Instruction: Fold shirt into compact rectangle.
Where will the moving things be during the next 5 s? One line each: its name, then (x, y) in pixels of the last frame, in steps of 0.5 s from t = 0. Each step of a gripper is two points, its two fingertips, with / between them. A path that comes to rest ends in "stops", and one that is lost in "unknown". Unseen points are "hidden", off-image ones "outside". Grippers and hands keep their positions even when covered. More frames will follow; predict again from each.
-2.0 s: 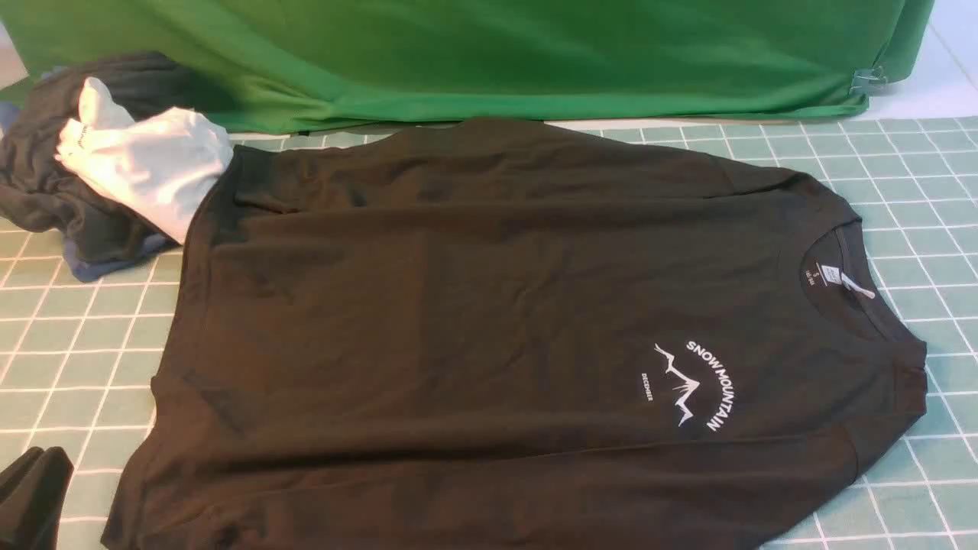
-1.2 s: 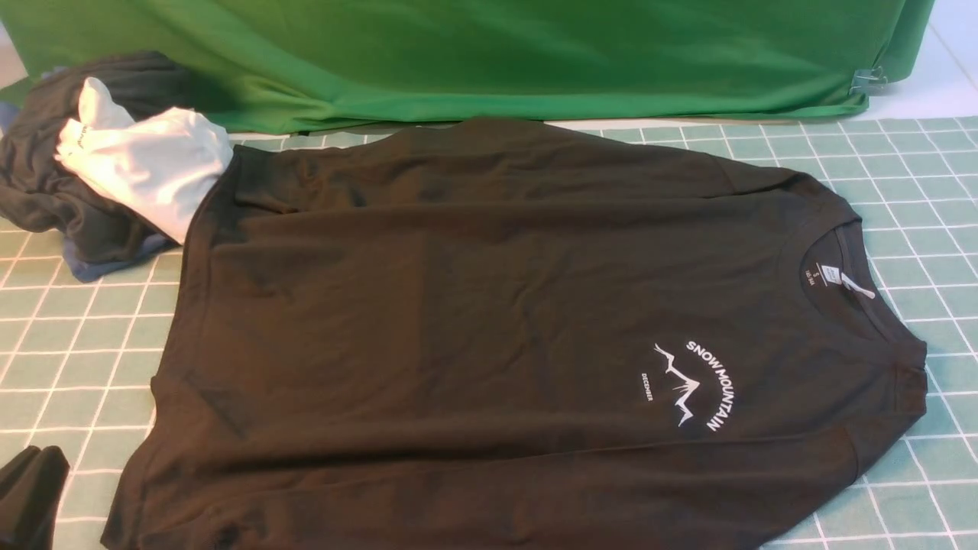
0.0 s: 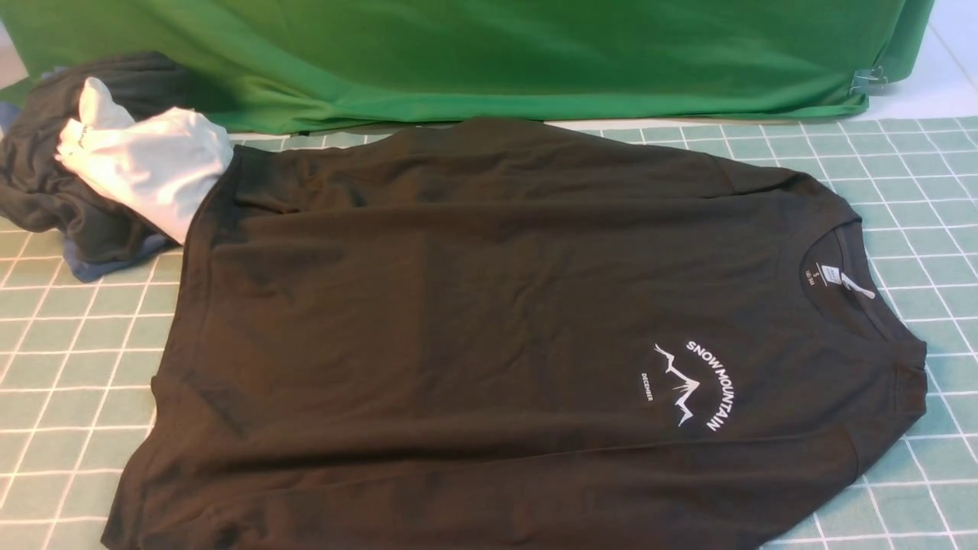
robot's left gripper: outside (144, 459)/(145, 459) (170, 533)/(173, 534) (138, 508)/(206, 519) (164, 543)/outside outside outside outside outside outside outside
robot's right gripper: outside outside (961, 283)/(964, 282) (856, 312)/(860, 311) (856, 307)/(860, 305) stops

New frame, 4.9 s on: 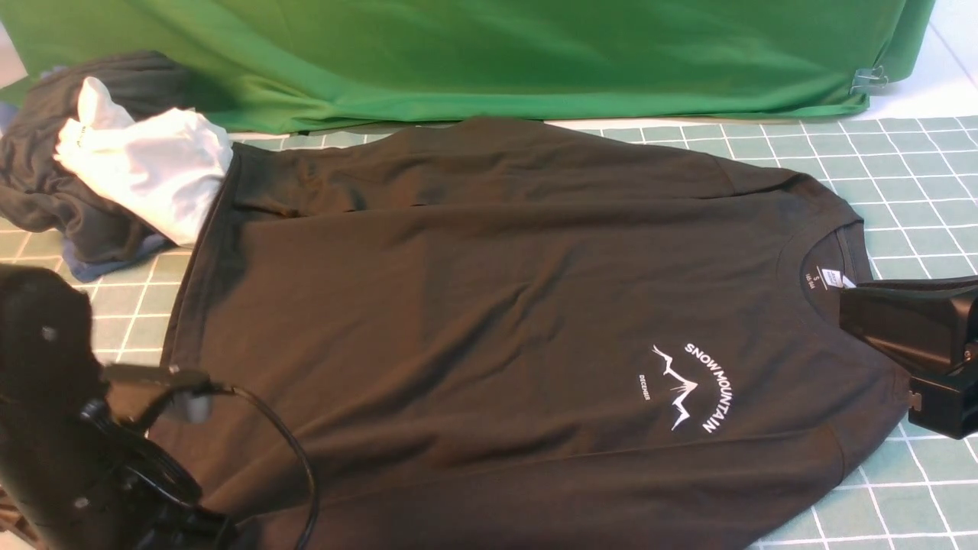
dark long-sleeve shirt: (489, 354) (489, 354) (489, 354) (489, 354) (489, 354) (489, 354) (481, 339) (469, 324) stops
robot's left gripper: outside (118, 407)/(118, 407) (166, 418)/(169, 419) (140, 477)/(201, 499) (162, 500)/(226, 519) (173, 492)/(176, 493) (167, 297)/(169, 298) (202, 229)/(204, 229) (219, 216)/(227, 219) (168, 205)/(217, 222) (225, 289)/(225, 289)
robot's right gripper: (853, 307)/(862, 303) (852, 302)/(864, 297) (852, 309)/(864, 304) (851, 310)/(864, 304) (851, 309)/(865, 302) (851, 309)/(865, 302) (850, 306)/(866, 299) (849, 306)/(866, 298) (850, 333)/(868, 326) (736, 489)/(769, 464) (620, 485)/(663, 447)

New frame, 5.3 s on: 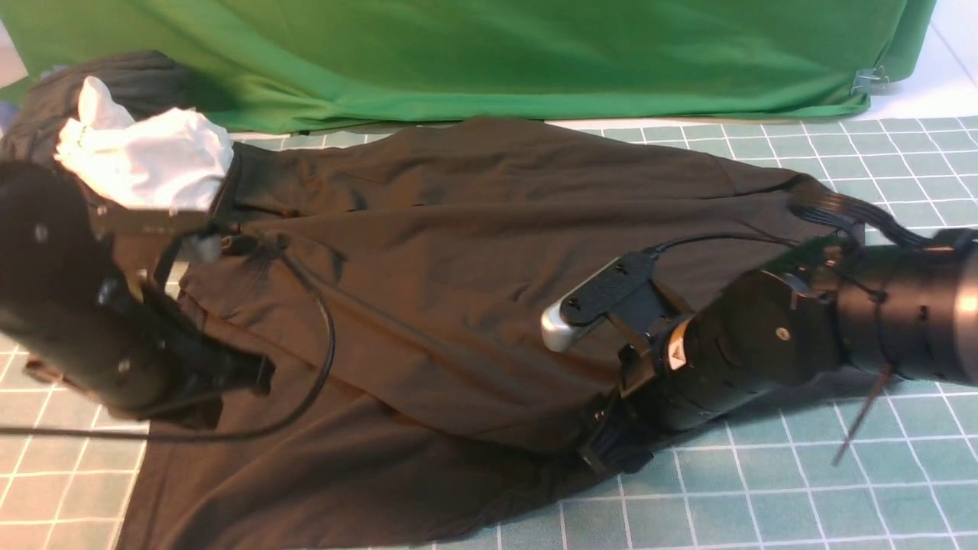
dark long-sleeve shirt: (469, 324) (471, 327) (474, 332) (512, 357) stops
robot's left gripper: (208, 415)/(208, 415) (217, 420)/(218, 420) (214, 405)/(215, 405) (211, 397)/(212, 397) (185, 291)/(186, 290) (263, 292)/(310, 302) (280, 300)/(322, 312) (259, 278)/(260, 278) (247, 251)/(249, 252) (192, 219)/(241, 230) (239, 193)/(289, 192)
robot's right gripper: (592, 445)/(633, 405) (620, 432)/(624, 427) (696, 490)/(698, 488) outside outside/(791, 544) (753, 491)/(781, 466) (749, 488)/(778, 463) stops

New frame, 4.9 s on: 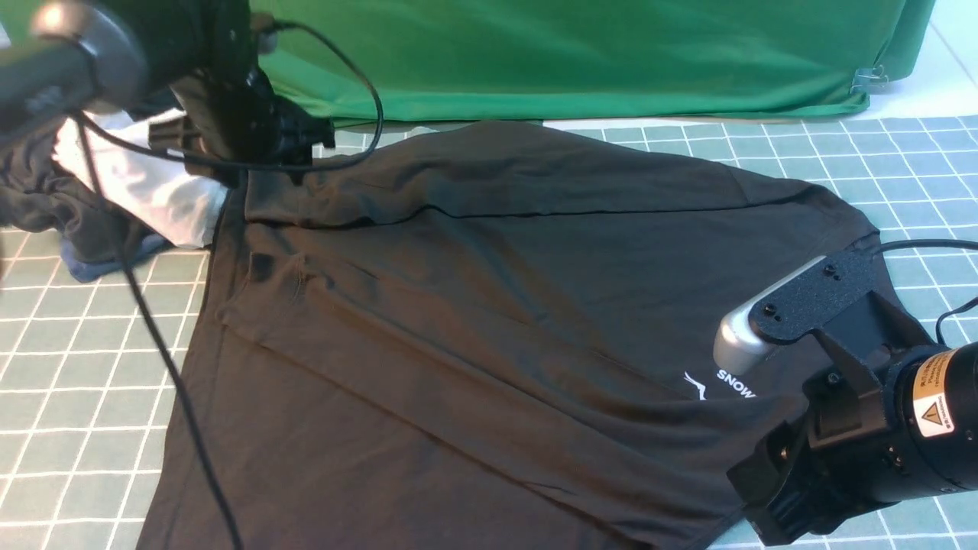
dark long-sleeve shirt: (510, 356) (510, 356) (510, 356) (510, 356) (509, 359) (507, 362) (505, 366) (504, 367) (504, 367) (503, 368) (495, 376)
robot's left gripper: (243, 181)/(294, 180) (236, 204)/(284, 201) (252, 205)/(290, 201) (276, 209)/(281, 209) (281, 155)/(285, 155) (289, 180)/(293, 180) (235, 368)/(239, 367) (218, 468)/(247, 462) outside outside outside
robot's right gripper: (745, 482)/(774, 457) (744, 479)/(772, 455) (744, 479)/(772, 455) (744, 479)/(773, 455) (744, 479)/(773, 455) (786, 352)/(819, 327) (784, 336)/(817, 311) (780, 332)/(813, 307) (780, 332)/(813, 307) (781, 335)/(813, 309) (771, 453)/(792, 418)

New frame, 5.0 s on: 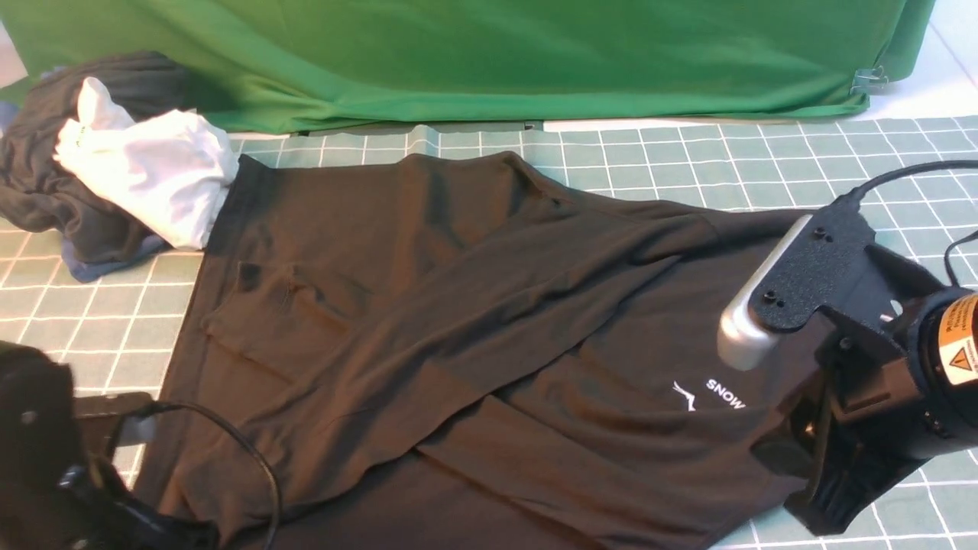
dark long-sleeve shirt: (495, 376) (487, 383) (494, 389) (500, 395) (510, 393) (524, 352) (520, 307) (515, 286) (514, 290) stops
robot's left gripper: outside outside outside outside (92, 538)/(95, 537) (149, 312)/(151, 311) (199, 150)/(201, 150) (206, 166)/(208, 166) (194, 169)/(212, 169) (220, 140)/(233, 140) (398, 250)/(398, 250)
robot's right gripper: (771, 453)/(792, 418) outside/(697, 539) outside/(649, 533) outside outside (695, 344)/(697, 336) (653, 195)/(656, 189) (596, 196)/(598, 191) (569, 207)/(592, 170) (637, 125)/(653, 107) (802, 151)/(804, 149)

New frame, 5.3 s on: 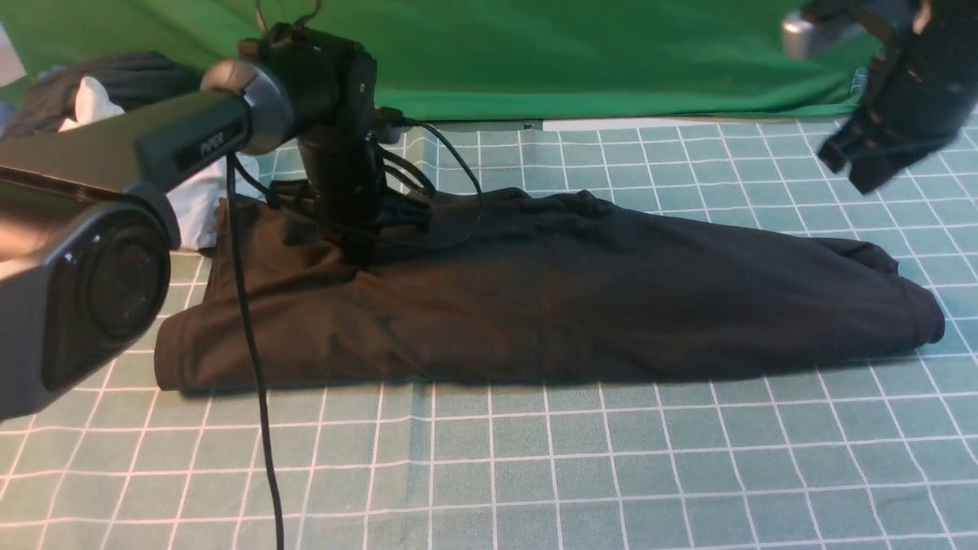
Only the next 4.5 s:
dark long-sleeve shirt: (520, 296) (520, 296) (520, 296) (520, 296) (520, 296) (520, 296) (520, 296) (524, 294) (554, 290) (561, 290)
robot's left gripper: (359, 252)/(359, 252) (343, 130)/(344, 130) (368, 232)/(369, 233) (359, 360)/(360, 360) (357, 365)/(358, 365) (355, 368)/(356, 368) (359, 369)/(360, 369) (361, 369)/(362, 370) (359, 374)/(360, 374) (364, 299)/(364, 299)
robot's right gripper: (864, 189)/(866, 187) (805, 237)/(840, 220) (781, 268)/(814, 252) (809, 247)/(811, 246) (827, 231)/(837, 226) (847, 258)/(888, 242) (828, 277)/(861, 266) (850, 260)/(857, 258) (876, 241)/(887, 237) (916, 210)/(956, 197)

